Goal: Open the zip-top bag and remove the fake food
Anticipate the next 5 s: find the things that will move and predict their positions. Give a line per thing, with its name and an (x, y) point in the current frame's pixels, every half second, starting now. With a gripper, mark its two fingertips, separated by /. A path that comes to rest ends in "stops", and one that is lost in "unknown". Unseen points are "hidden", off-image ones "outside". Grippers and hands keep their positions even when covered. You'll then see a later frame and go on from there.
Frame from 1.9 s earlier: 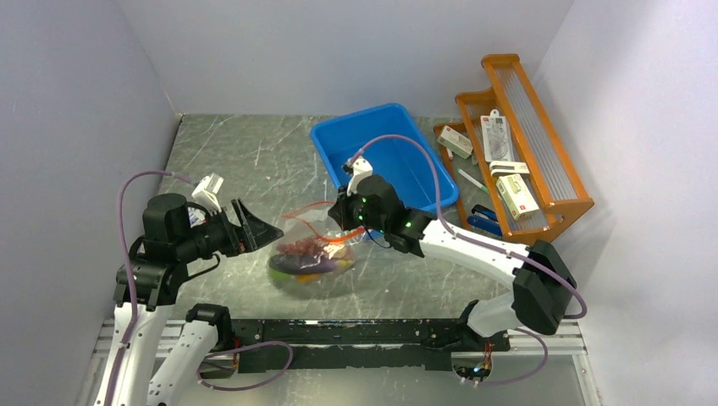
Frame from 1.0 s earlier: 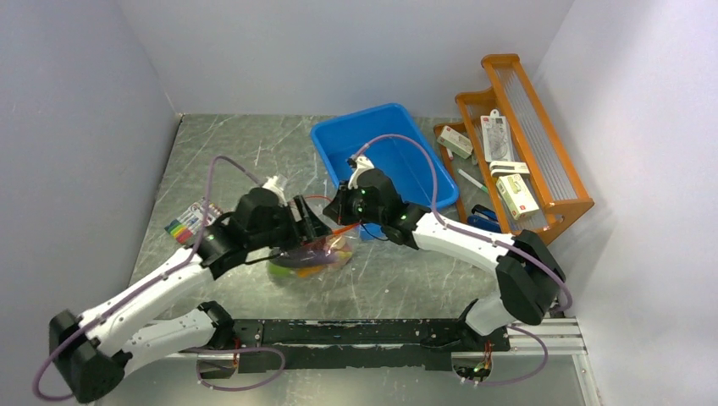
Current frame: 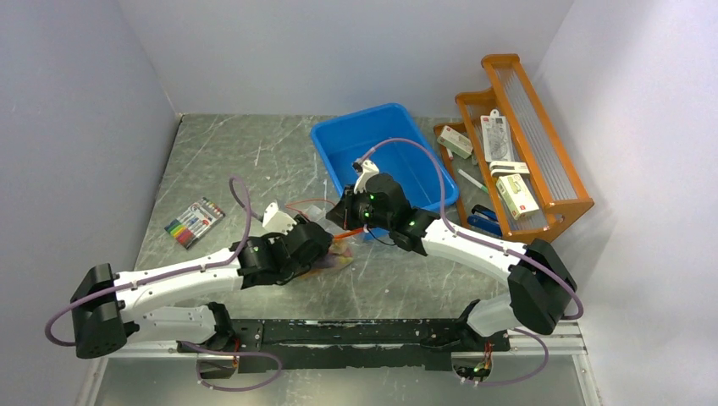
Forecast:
clear zip-top bag with orange zipper: (314, 244) (314, 244) (314, 244) (314, 244) (314, 244) (297, 246) (284, 265) (298, 265) (305, 265) stops
purple toy eggplant: (307, 261) (307, 262) (307, 262) (307, 262) (307, 262) (291, 260) (276, 271) (287, 273) (294, 273) stops
small beige toy garlic: (339, 247) (339, 247) (339, 247) (339, 247) (339, 250) (313, 255) (293, 266) (313, 270) (318, 271) stops
pink toy peach: hidden hidden hidden hidden hidden (296, 276) (289, 294) (293, 296) stops
orange toy food piece: (307, 274) (307, 274) (307, 274) (307, 274) (306, 274) (283, 270) (262, 283) (272, 283) stops
robot's left gripper: (321, 244)/(331, 234) (324, 234)/(325, 233) (314, 242)/(324, 231) (323, 237)/(334, 225) (322, 231)/(322, 231) (295, 224)/(295, 224) (277, 235)/(277, 235) (307, 238)/(307, 238) (320, 237)/(320, 237) (310, 241)/(310, 241) (318, 244)/(318, 244)
robot's right gripper: (327, 215)/(328, 215) (327, 216)/(328, 216) (326, 217)/(327, 217) (326, 217)/(327, 217) (327, 217)/(328, 217) (310, 230)/(311, 230) (282, 258)/(283, 258) (330, 235)/(338, 234) (328, 240)/(334, 237) (328, 246)/(339, 241) (313, 260)/(317, 258)

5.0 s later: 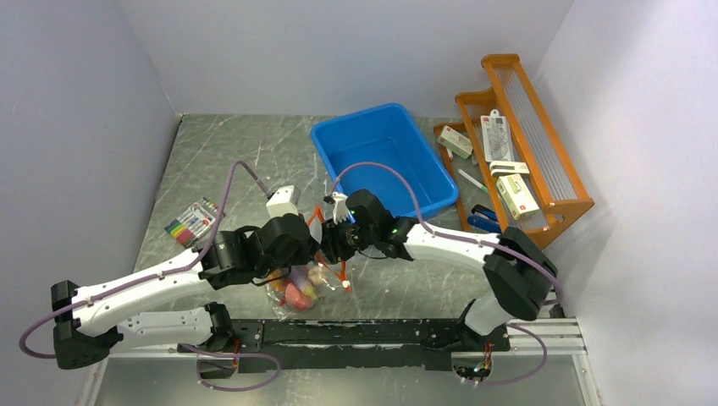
clear zip-top bag with orange zipper: (307, 269) (310, 267) (310, 268) (311, 269) (311, 269) (312, 272) (312, 271) (311, 261) (312, 255) stops
purple toy eggplant: (296, 273) (300, 274) (303, 271) (305, 268) (305, 267) (306, 266) (306, 263) (306, 255) (307, 249) (312, 250) (314, 250)
small beige toy garlic: (317, 274) (322, 274) (325, 278) (326, 282) (327, 283) (329, 285) (329, 284) (324, 274) stops
pink toy peach: (298, 296) (300, 294) (300, 295) (301, 296) (300, 296) (303, 298) (302, 297) (301, 285) stops
green toy lime: hidden hidden hidden (276, 254) (276, 254) (278, 251) (279, 247) (278, 238) (278, 233) (281, 232) (284, 235)
orange toy food piece: (276, 283) (278, 279) (278, 276) (277, 272) (278, 271) (283, 272) (284, 271) (284, 260) (287, 252) (291, 254) (293, 256)
red toy grapes: hidden hidden hidden (291, 276) (291, 275) (295, 276) (295, 274) (295, 263) (298, 256) (303, 257) (306, 259)
robot's left gripper: (319, 244)/(319, 244) (314, 241)/(314, 241) (302, 244)/(332, 240) (269, 231)/(297, 219) (259, 251)/(282, 234) (270, 260)/(284, 246) (263, 268)/(281, 251) (267, 268)/(281, 255) (274, 263)/(285, 254) (271, 266)/(285, 255) (272, 265)/(279, 259)
robot's right gripper: (314, 261)/(319, 259) (329, 248)/(338, 244) (319, 262)/(328, 258) (317, 271)/(326, 267) (316, 274)/(325, 270) (311, 279)/(321, 275) (310, 278)/(319, 274) (310, 257)/(317, 255) (315, 264)/(325, 259) (320, 265)/(328, 262) (319, 267)/(326, 266)

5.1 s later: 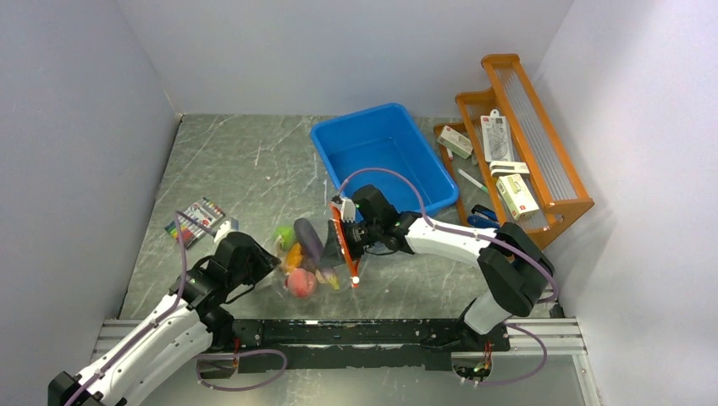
clear zip-top bag with orange zipper: (314, 256) (317, 256) (316, 257) (308, 254) (307, 252) (306, 250) (306, 249) (306, 247) (306, 241) (301, 235) (297, 234)
purple toy eggplant: (314, 250) (315, 249) (320, 250) (320, 247) (319, 244) (317, 237) (315, 233) (315, 233) (317, 236) (311, 230) (306, 229)
small beige toy garlic: (321, 274) (323, 273) (321, 273) (316, 269) (317, 267) (319, 263) (320, 260) (318, 258) (312, 258) (303, 253) (299, 252)
pink toy peach: (301, 283) (305, 282) (305, 282) (296, 284) (297, 282) (298, 279) (299, 278) (299, 277) (292, 270) (286, 260) (280, 256)
green toy lime: (285, 236) (289, 236) (289, 236) (276, 238) (275, 237) (274, 236) (271, 237) (273, 235) (279, 223) (277, 216) (277, 212)
orange toy food piece: (294, 257) (297, 257) (298, 256) (286, 257) (286, 256) (286, 254) (285, 253) (285, 252) (285, 242) (282, 234) (279, 232)
red toy grapes: (306, 259) (310, 259) (311, 257) (301, 249) (301, 248) (301, 244) (300, 243) (300, 242) (299, 235) (296, 230) (293, 229)
robot's left gripper: (272, 265)/(279, 259) (271, 273)/(290, 260) (283, 267)/(283, 267) (271, 269)/(271, 269) (272, 268)/(272, 268) (274, 266)/(274, 266) (272, 268)/(272, 268) (268, 270)/(282, 262) (283, 260)/(300, 251) (290, 280)/(303, 268) (293, 277)/(302, 262)
robot's right gripper: (319, 265)/(326, 265) (321, 265)/(328, 264) (325, 266)/(332, 265) (326, 261)/(332, 261) (325, 255)/(332, 255) (323, 253)/(333, 250) (326, 249)/(333, 246) (326, 249)/(333, 247) (317, 245)/(324, 247) (309, 241)/(317, 244) (302, 238)/(309, 241)

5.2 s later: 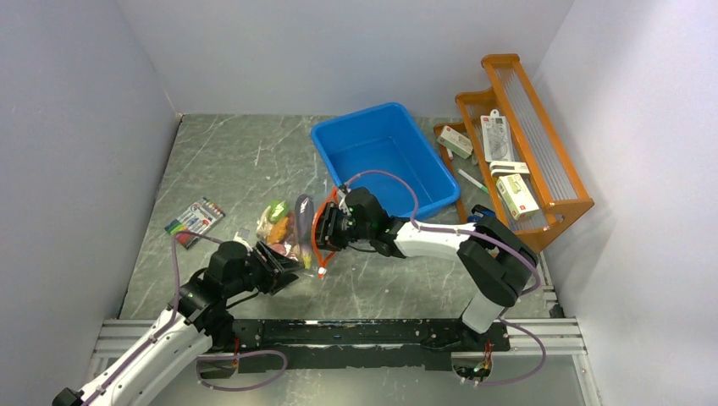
purple toy eggplant: (304, 229) (300, 232) (301, 238) (312, 248) (331, 257) (359, 239) (392, 177) (372, 174) (357, 196) stops
robot's left gripper: (296, 275)/(302, 263) (295, 263)/(295, 263) (285, 269)/(285, 269) (285, 266)/(285, 266) (289, 258)/(289, 258) (288, 265)/(296, 253) (263, 248)/(285, 234) (238, 229)/(269, 220) (218, 224)/(248, 212) stops
robot's right gripper: (300, 241)/(307, 244) (297, 246)/(304, 249) (297, 244)/(304, 247) (315, 261)/(322, 261) (335, 285)/(342, 282) (361, 266)/(369, 261) (387, 202)/(399, 200) (374, 188)/(385, 184) (358, 212)/(367, 209) (354, 212)/(368, 207) (363, 180)/(378, 175)

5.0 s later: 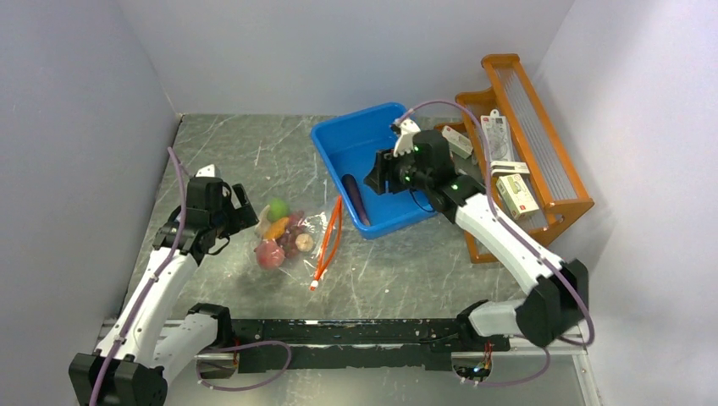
robot's left gripper: (224, 226)/(253, 214) (222, 225)/(252, 213) (223, 226)/(253, 214) (234, 230)/(263, 220) (252, 238)/(275, 231) (258, 237)/(270, 234) (258, 237)/(270, 233) (259, 236)/(269, 233) (261, 235)/(266, 234) stops
robot's right gripper: (365, 180)/(379, 176) (348, 231)/(356, 228) (334, 246)/(340, 244) (307, 248)/(314, 246) (293, 236)/(303, 232) (308, 248)/(321, 241) (300, 245)/(325, 233) (294, 245)/(315, 233) (303, 250)/(316, 242) (310, 250)/(324, 241) (312, 251)/(330, 238)

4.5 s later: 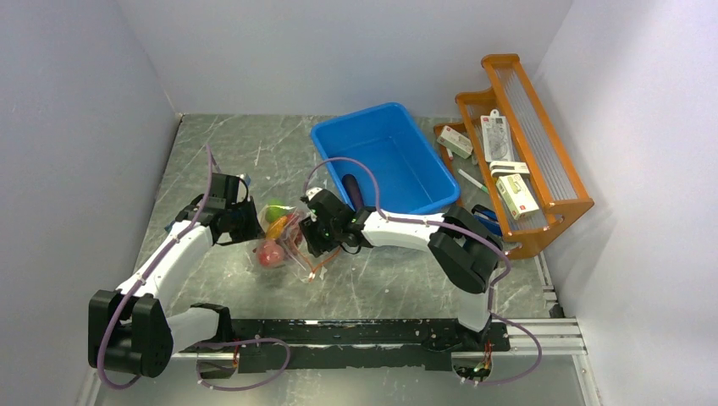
small beige toy garlic: (307, 243) (309, 242) (307, 243) (308, 242) (308, 241) (309, 241) (313, 240) (326, 247) (353, 215) hidden hidden
robot's right gripper: (310, 250)/(324, 241) (311, 250)/(329, 237) (316, 255)/(326, 248) (311, 252)/(327, 241) (304, 247)/(318, 238) (312, 248)/(323, 242) (311, 242)/(322, 237) (323, 252)/(333, 246) (349, 222)/(361, 216) (388, 202)/(401, 200) (390, 173)/(403, 172)

